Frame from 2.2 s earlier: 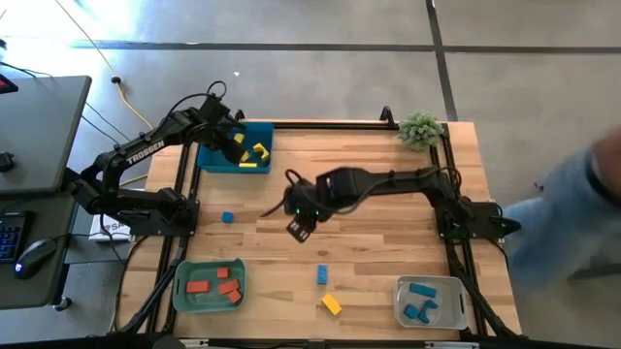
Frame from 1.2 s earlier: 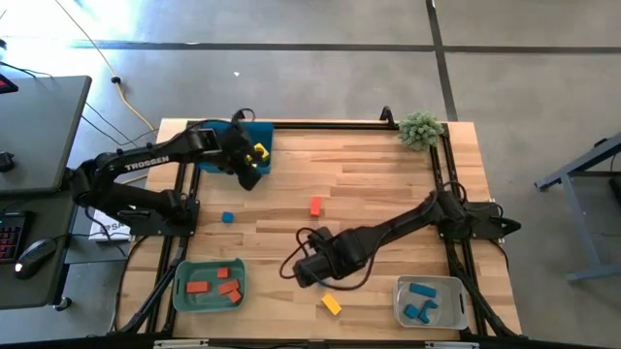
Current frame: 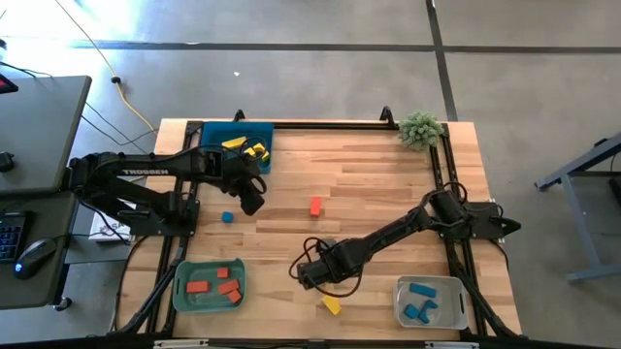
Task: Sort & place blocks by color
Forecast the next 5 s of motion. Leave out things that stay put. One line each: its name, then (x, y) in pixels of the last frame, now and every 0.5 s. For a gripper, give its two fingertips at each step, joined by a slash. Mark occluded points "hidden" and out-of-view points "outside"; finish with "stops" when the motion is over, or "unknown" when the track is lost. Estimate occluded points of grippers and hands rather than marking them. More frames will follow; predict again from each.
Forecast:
blue rectangular block: hidden hidden hidden hidden hidden hidden hidden hidden (411, 269) (413, 291) (413, 296)
robot's left gripper: (254, 190)/(258, 197) (254, 190)/(258, 197) (254, 188)/(258, 195) (254, 188)/(259, 195) (255, 187)/(260, 194) (258, 186)/(263, 193) (258, 186)/(263, 193) (258, 186)/(263, 193) (261, 186)/(267, 191) (273, 181)/(279, 185) (272, 182)/(278, 185)
robot's right gripper: (316, 276)/(328, 275) (316, 276)/(328, 275) (317, 281)/(328, 279) (323, 281)/(328, 279) (341, 261)/(346, 257) (347, 249)/(352, 244) (355, 251)/(358, 245) (398, 248)/(403, 242) (416, 272)/(420, 267) (420, 302)/(424, 296) (424, 304)/(429, 297)

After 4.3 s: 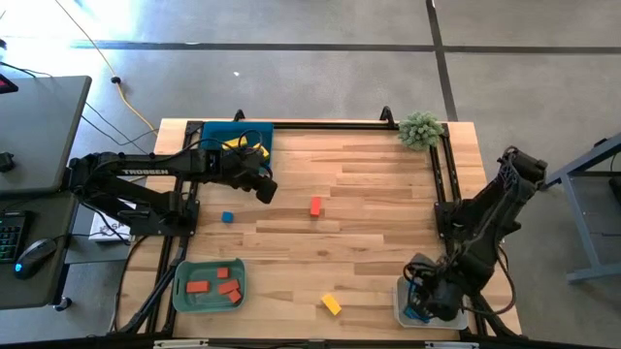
robot's left gripper: (270, 183)/(276, 187) (272, 182)/(278, 185) (272, 183)/(278, 185) (275, 190)/(282, 191) (263, 191)/(270, 194) (239, 190)/(245, 196) (222, 183)/(229, 189) (220, 182)/(225, 188) stops
robot's right gripper: (417, 295)/(421, 290) (423, 303)/(427, 298) (425, 307)/(431, 296) (428, 314)/(434, 302) (409, 298)/(417, 288) (369, 258)/(379, 251) (322, 217)/(329, 211) (306, 179)/(312, 172) (309, 174)/(320, 169) (307, 190)/(319, 188) (308, 200)/(320, 199)

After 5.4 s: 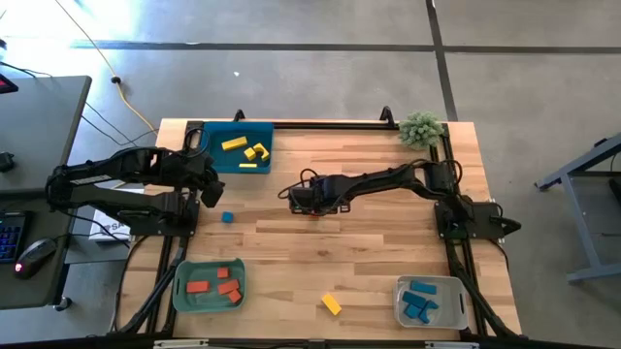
red rectangular block: (315, 207) hidden hidden hidden (271, 194) (266, 195) hidden hidden hidden (244, 249) (222, 279)
robot's left gripper: (219, 178)/(225, 184) (219, 178)/(225, 184) (220, 178)/(226, 184) (221, 178)/(227, 183) (233, 180)/(240, 181) (249, 179)/(255, 180) (260, 184)/(267, 185) (266, 185)/(271, 187) (264, 198)/(267, 200) (241, 246)/(244, 249) (216, 279)/(219, 283)
robot's right gripper: (310, 206)/(321, 206) (313, 212)/(322, 212) (309, 215)/(314, 213) (286, 205)/(290, 200) (277, 200)/(278, 194) (268, 200)/(269, 193) (269, 191)/(271, 184) (270, 190)/(271, 183) (275, 203)/(276, 191) (284, 216)/(286, 203) (287, 237)/(290, 226)

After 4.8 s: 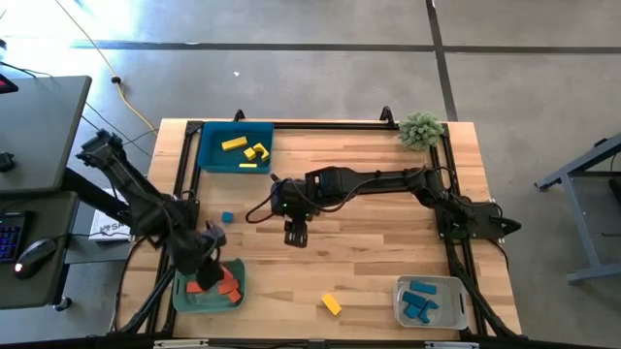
red rectangular block: (224, 274) (219, 287) (221, 295) stops
robot's left gripper: (220, 271)/(222, 275) (210, 284)/(212, 289) (206, 283)/(208, 295) (207, 282)/(208, 296) (207, 283)/(208, 296) (207, 283)/(208, 297) (207, 283)/(208, 297) (208, 282)/(210, 295) (218, 281)/(220, 293) (243, 251)/(249, 261) (265, 218)/(273, 225)
robot's right gripper: (286, 228)/(288, 216) (293, 245)/(297, 234) (306, 272)/(312, 260) (317, 293)/(327, 280) (325, 308)/(335, 296) (330, 311)/(340, 300) (333, 311)/(341, 300) (336, 308)/(339, 303) (319, 297)/(321, 291) (302, 257)/(303, 251) (302, 228)/(302, 222)

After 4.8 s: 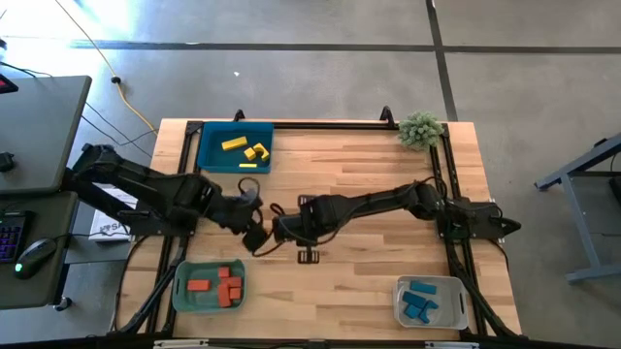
robot's left gripper: (262, 231)/(268, 239) (268, 205)/(276, 210) (277, 191)/(285, 194) (279, 182)/(287, 184) (279, 175)/(287, 177) (282, 173)/(288, 174) (286, 172)/(287, 172) (284, 172)/(285, 173) (255, 160)/(256, 161) (237, 148)/(238, 149) (230, 148)/(233, 151)
robot's right gripper: (301, 238)/(301, 231) (301, 215)/(300, 209) (295, 197)/(293, 191) (293, 188)/(291, 182) (293, 178)/(292, 171) (290, 176)/(289, 169) (289, 171)/(288, 165) (292, 176)/(290, 164) (292, 175)/(295, 164) (287, 194)/(294, 185) (287, 210)/(295, 203)

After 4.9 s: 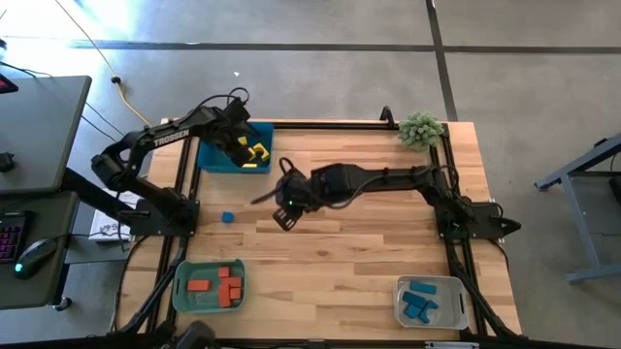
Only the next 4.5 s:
yellow rectangular block: (242, 142) (239, 147) hidden hidden hidden (229, 156) stops
robot's left gripper: (231, 147)/(233, 149) (226, 153)/(231, 158) (225, 162)/(232, 167) (219, 177)/(226, 181) (218, 193)/(226, 197) (216, 213)/(224, 216) (221, 213)/(228, 216) stops
robot's right gripper: (287, 206)/(295, 199) (287, 214)/(296, 207) (292, 215)/(301, 207) (295, 227)/(302, 217) stops

